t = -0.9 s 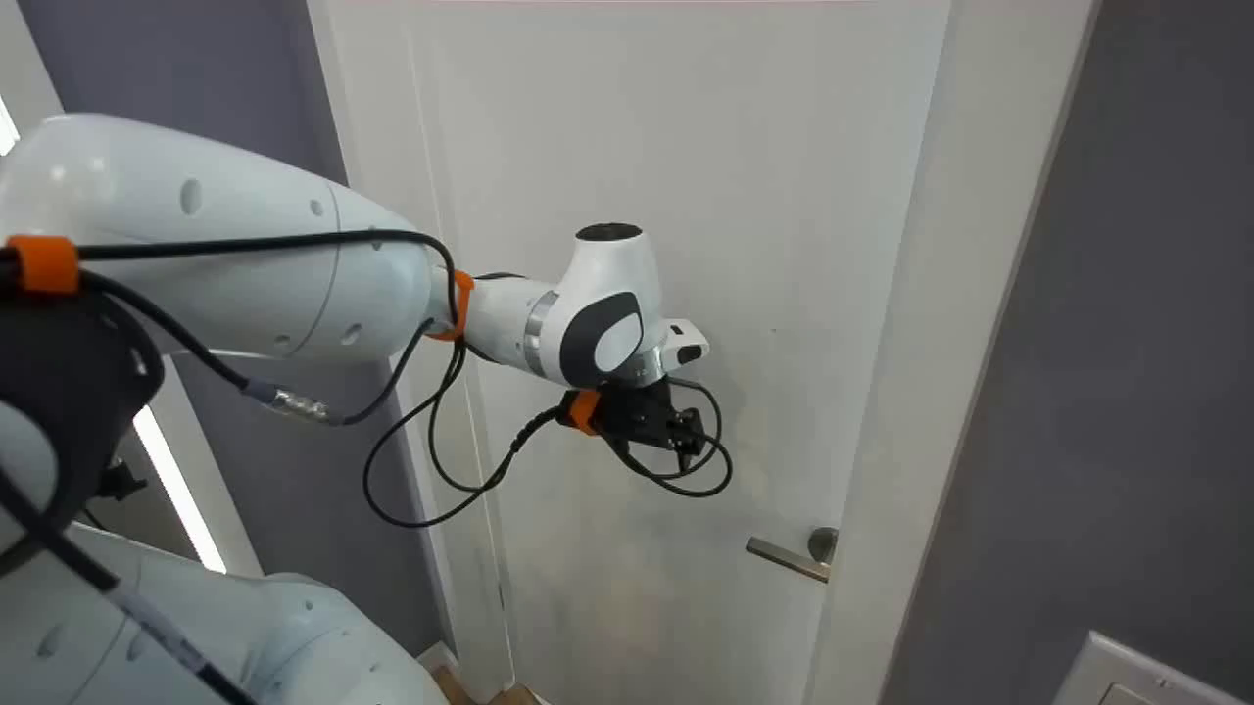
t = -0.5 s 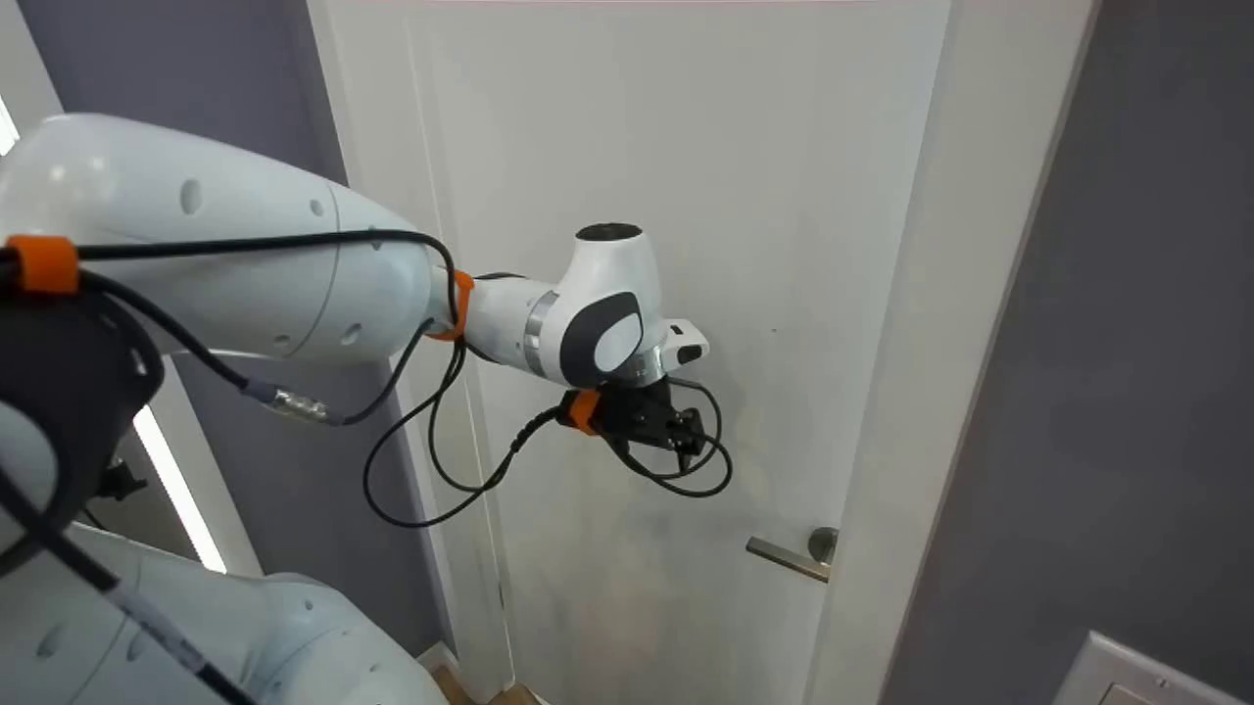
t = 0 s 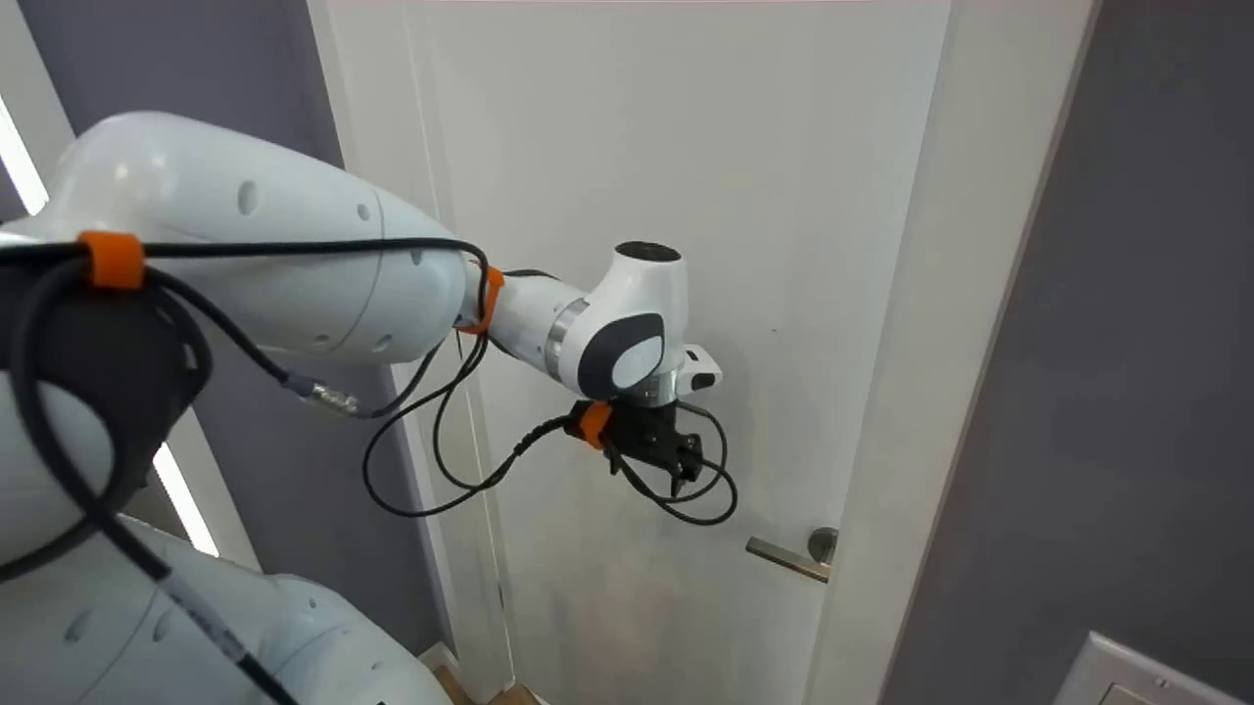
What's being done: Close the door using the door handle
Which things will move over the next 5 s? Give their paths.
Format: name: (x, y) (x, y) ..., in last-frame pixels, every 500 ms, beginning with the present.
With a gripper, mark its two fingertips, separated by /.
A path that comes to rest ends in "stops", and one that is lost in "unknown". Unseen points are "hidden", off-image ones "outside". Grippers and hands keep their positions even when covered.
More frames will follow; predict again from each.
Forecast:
gripper: (676, 492)/(621, 472) (696, 526)/(646, 493) (738, 548)/(691, 507) (747, 559)/(708, 511) (757, 578)/(727, 524) (762, 585)/(746, 526) (757, 589)/(755, 528) (751, 594)/(756, 533) (753, 593)/(759, 533) (760, 607)/(765, 547) (765, 613)/(769, 552)

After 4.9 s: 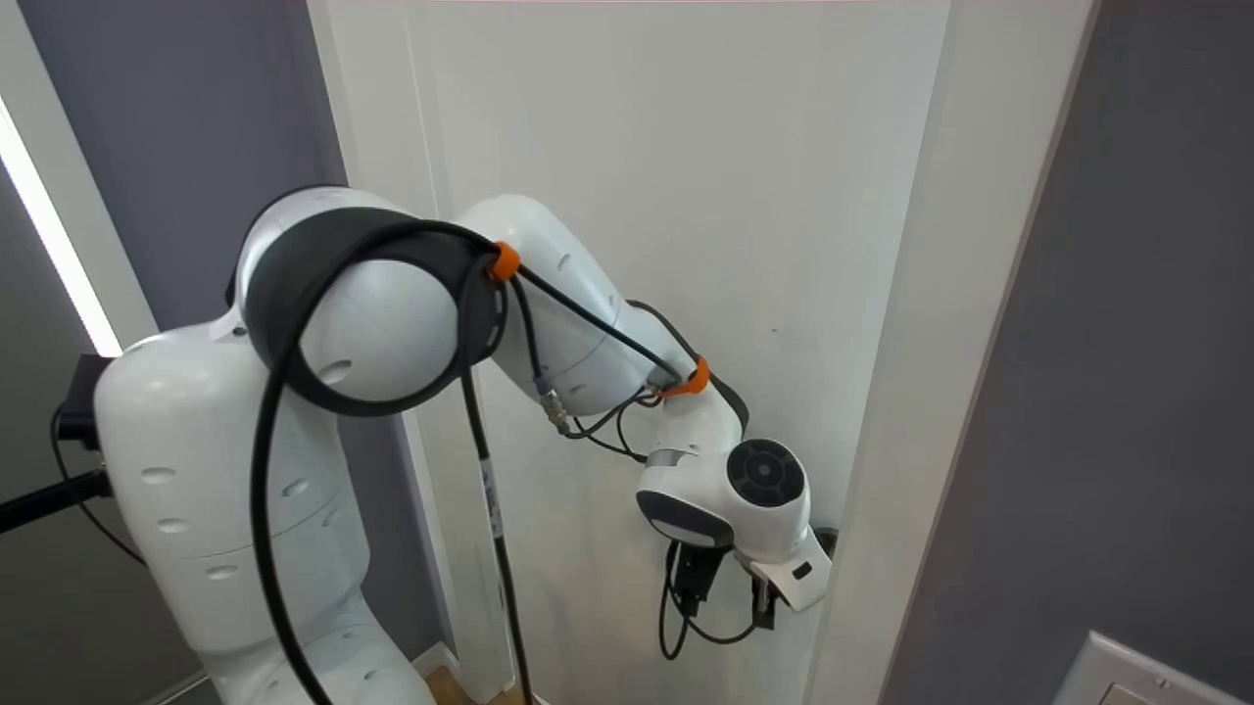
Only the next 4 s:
gripper: (765, 612)/(769, 551) (768, 628)/(770, 567) (757, 666)/(765, 603) (744, 684)/(760, 621) (728, 676)/(750, 617) (713, 656)/(732, 596) (703, 638)/(713, 575) (687, 622)/(685, 559) (703, 613)/(687, 547)

